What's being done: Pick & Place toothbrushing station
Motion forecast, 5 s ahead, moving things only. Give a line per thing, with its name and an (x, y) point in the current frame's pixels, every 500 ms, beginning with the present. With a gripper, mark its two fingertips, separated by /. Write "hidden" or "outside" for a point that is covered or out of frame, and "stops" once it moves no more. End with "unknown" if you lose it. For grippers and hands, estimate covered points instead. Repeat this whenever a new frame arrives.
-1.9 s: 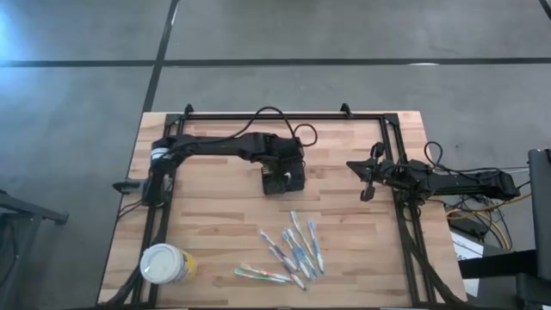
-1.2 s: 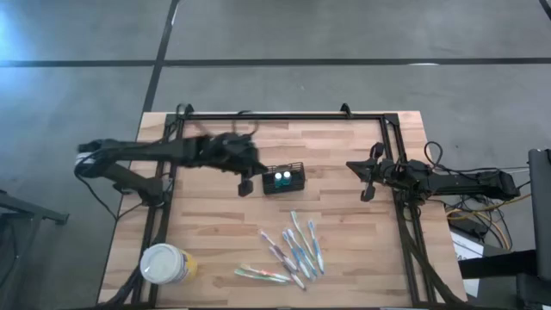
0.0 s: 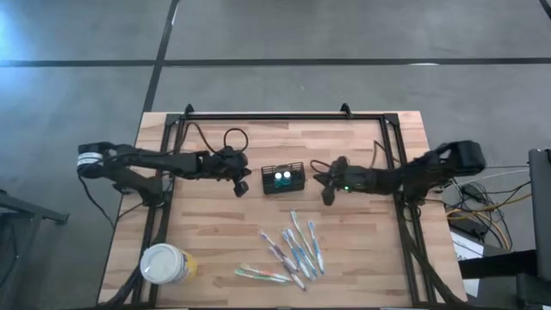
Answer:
robot's left gripper: (253, 169)/(253, 169) (251, 181)/(251, 181) (260, 186)/(260, 186) (264, 185)/(264, 185) (264, 183)/(264, 183) (261, 182)/(261, 182) (261, 182)/(261, 182) (262, 182)/(262, 182) stops
robot's right gripper: (312, 176)/(312, 176) (303, 178)/(303, 178) (302, 184)/(302, 184) (301, 191)/(301, 191) (301, 193)/(301, 193) (302, 195)/(302, 195) (306, 182)/(306, 182) (298, 187)/(298, 187) (297, 191)/(297, 191) stops

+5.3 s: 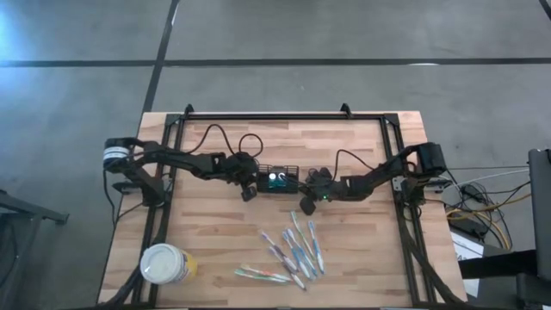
robot's left gripper: (261, 178)/(261, 178) (255, 179)/(255, 179) (234, 170)/(234, 170) (211, 164)/(211, 164) (215, 171)/(215, 171) (215, 172)/(215, 172) (215, 172)/(215, 172) (213, 164)/(213, 164) (216, 175)/(216, 175) stops
robot's right gripper: (299, 192)/(299, 192) (305, 190)/(305, 190) (308, 189)/(308, 189) (317, 188)/(317, 188) (322, 186)/(322, 186) (328, 185)/(328, 185) (343, 178)/(343, 178) (339, 181)/(339, 181) (320, 211)/(320, 211) (311, 237)/(316, 231) (311, 239)/(320, 232)

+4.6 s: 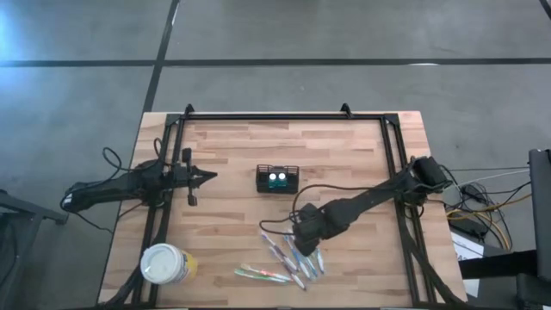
wrapped blue toothbrush: (316, 247) (316, 247) (320, 246) (323, 246) (332, 235) (340, 211) (348, 187) (354, 175) (354, 173) (333, 161) (299, 158)
robot's right gripper: (310, 239)/(317, 232) (307, 240)/(316, 233) (314, 240)/(323, 234) (319, 239)/(324, 235) (319, 232)/(319, 231) (298, 217)/(298, 217) (338, 173)/(339, 173) (353, 171)/(353, 171) (357, 168)/(357, 168) (330, 156)/(330, 155) (291, 153)/(291, 152)

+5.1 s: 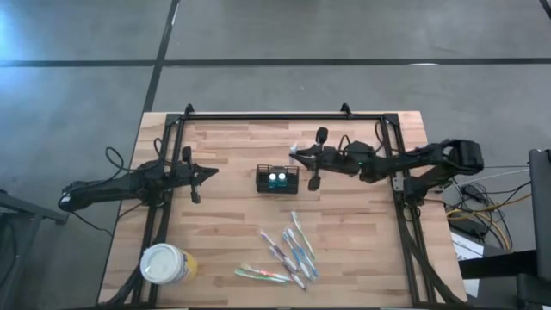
wrapped blue toothbrush: (293, 158) (295, 161) (291, 164) (289, 167) stops
robot's right gripper: (290, 153)/(290, 152) (293, 156)/(293, 156) (287, 161)/(287, 160) (286, 166)/(287, 166) (285, 167)/(285, 167) (285, 168)/(285, 168) (284, 171)/(286, 166) (291, 170)/(293, 163) (331, 167)/(331, 166) (341, 164)/(341, 164) (350, 163)/(350, 163)

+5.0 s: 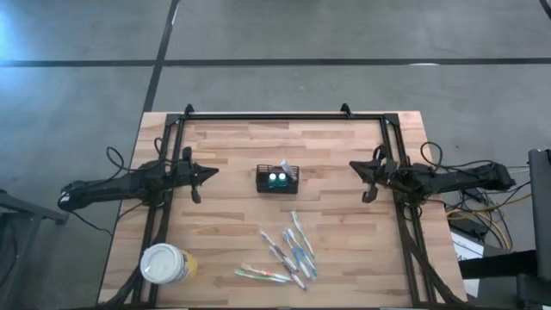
robot's right gripper: (350, 163)/(350, 163) (352, 163)/(352, 163) (350, 167)/(350, 167) (343, 174)/(343, 174) (321, 197)/(321, 197) (301, 235)/(301, 234) (296, 251)/(300, 243) (295, 248)/(300, 240) (294, 247)/(299, 239) (295, 244)/(297, 241) (289, 232)/(290, 231)

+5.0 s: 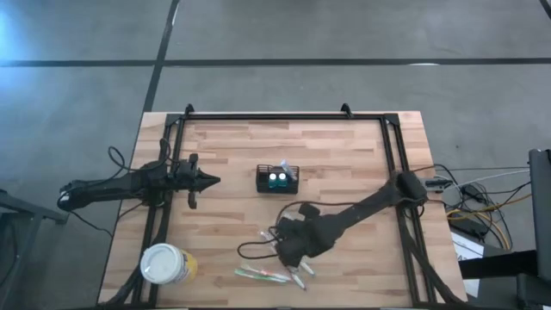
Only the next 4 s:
wrapped blue toothbrush: hidden (302, 214) (304, 207) (308, 191) (292, 190) (276, 187) (268, 176) stops
robot's left gripper: (219, 181)/(219, 181) (219, 181)/(219, 181) (219, 180)/(219, 180) (217, 167)/(217, 167) (221, 163)/(222, 171) (237, 155)/(239, 170) (257, 158)/(258, 174) (271, 167)/(268, 184) (272, 170)/(271, 179)
robot's right gripper: (289, 232)/(290, 231) (304, 209)/(304, 208) (299, 210)/(299, 209) (310, 191)/(310, 190) (299, 192)/(299, 192) (276, 190)/(275, 189) (269, 174)/(269, 173) stops

